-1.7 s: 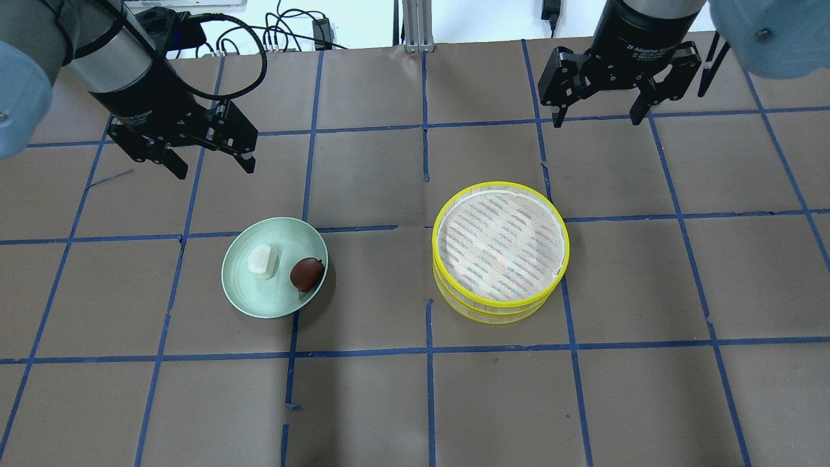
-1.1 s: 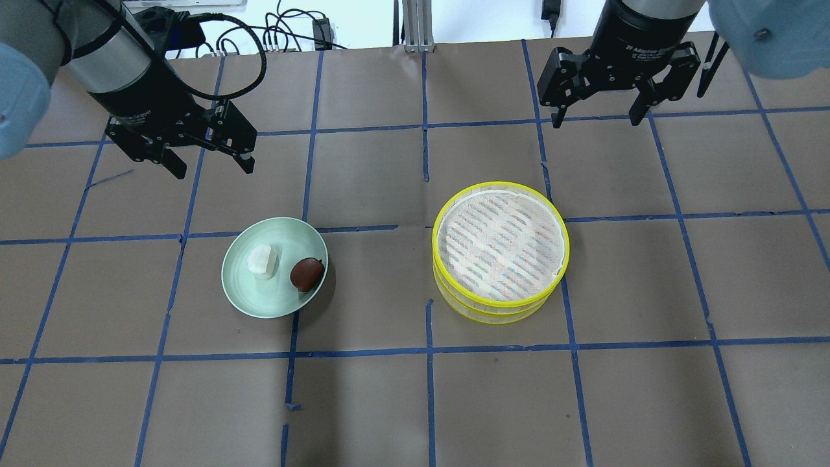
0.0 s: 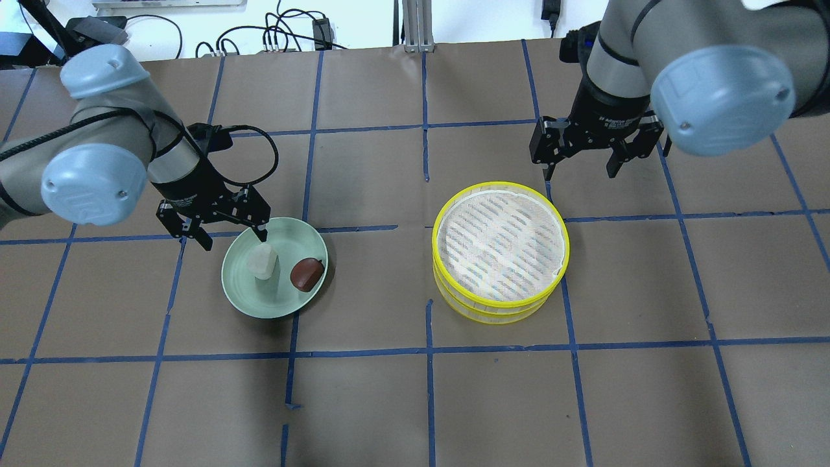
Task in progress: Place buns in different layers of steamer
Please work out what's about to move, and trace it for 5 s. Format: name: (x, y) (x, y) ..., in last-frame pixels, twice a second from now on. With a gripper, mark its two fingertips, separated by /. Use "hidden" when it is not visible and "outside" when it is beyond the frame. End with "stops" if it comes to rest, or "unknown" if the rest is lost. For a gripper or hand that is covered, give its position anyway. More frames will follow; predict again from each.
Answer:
white bun: (262, 261) (262, 261) (262, 261) (264, 261) (275, 256) (273, 247) (275, 249) (275, 249) (277, 245) (286, 229) (326, 208)
yellow-rimmed steamer layer: (501, 246) (501, 246) (501, 246) (500, 245) (507, 234) (559, 225) (624, 230) (638, 231) stops
robot's left gripper: (212, 246)/(262, 238) (222, 252)/(269, 246) (232, 251)/(276, 244) (243, 252)/(280, 245) (275, 244)/(280, 243) (260, 220)/(260, 220) (258, 237)/(279, 234) (252, 249)/(296, 243) (258, 252)/(296, 247) (271, 229)/(278, 228) (321, 206)/(324, 205)
robot's right gripper: (549, 175)/(607, 173) (536, 222)/(587, 220) (540, 236)/(581, 235) (558, 237)/(565, 237) (563, 230)/(568, 230) (621, 217)/(626, 217) (694, 223)/(699, 223) stops

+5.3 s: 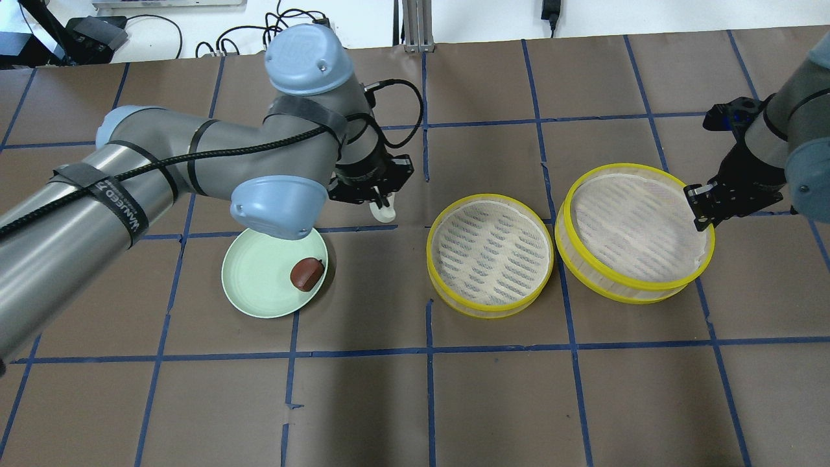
white bun: (383, 208) hidden hidden (479, 262) (479, 262) hidden hidden hidden hidden hidden hidden
brown bun: (306, 274) (306, 274) (306, 274) (306, 274) (306, 274) (306, 274) (306, 274) (305, 275) (304, 276) (303, 274) (300, 258)
yellow-rimmed steamer layer: (635, 233) (635, 233) (635, 233) (633, 235) (600, 233) (549, 233) (493, 235) (494, 237) (495, 239) stops
robot's left gripper: (381, 204)/(384, 203) (462, 216)/(465, 214) (454, 231)/(486, 215) (445, 232)/(492, 209) (387, 199)/(437, 188) (286, 219)/(334, 217) (271, 263)/(318, 258) (274, 275)/(320, 269) (277, 275)/(320, 269) (294, 275)/(307, 273) (296, 257)/(299, 257)
robot's right gripper: (699, 226)/(704, 226) (699, 226)/(704, 226) (698, 226)/(704, 226) (697, 227)/(702, 226) (670, 222)/(676, 222) (593, 217)/(598, 216) (555, 222)/(560, 222) (553, 227)/(557, 226) (556, 226)/(561, 226) (555, 229)/(560, 228) (555, 233)/(560, 233)

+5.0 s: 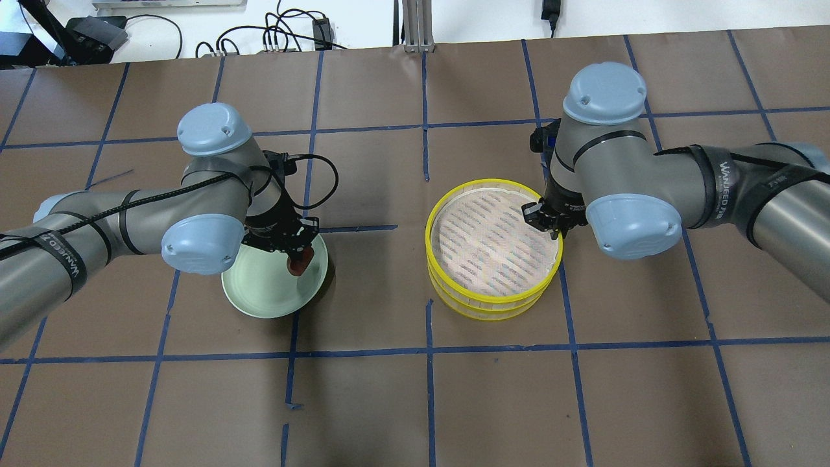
brown bun: (300, 258) (301, 233) (313, 219) (328, 211) (351, 197) (425, 197) (459, 231) (462, 240) stops
robot's left gripper: (296, 257)/(299, 257) (294, 229)/(297, 229) (310, 215)/(313, 214) (322, 208)/(325, 207) (349, 194)/(352, 193) (427, 190)/(430, 189) (468, 212)/(482, 202) (446, 211)/(495, 185) (323, 164)/(378, 159) (185, 164)/(248, 155) (146, 169)/(215, 161)
robot's right gripper: (555, 233)/(560, 233) (559, 238)/(564, 238) (564, 243)/(569, 243) (562, 237)/(587, 233) (567, 181)/(628, 175) (592, 136)/(663, 134) (595, 139)/(666, 137) (595, 141)/(667, 139) (589, 135)/(661, 136) (574, 126)/(646, 129) (571, 124)/(643, 127)

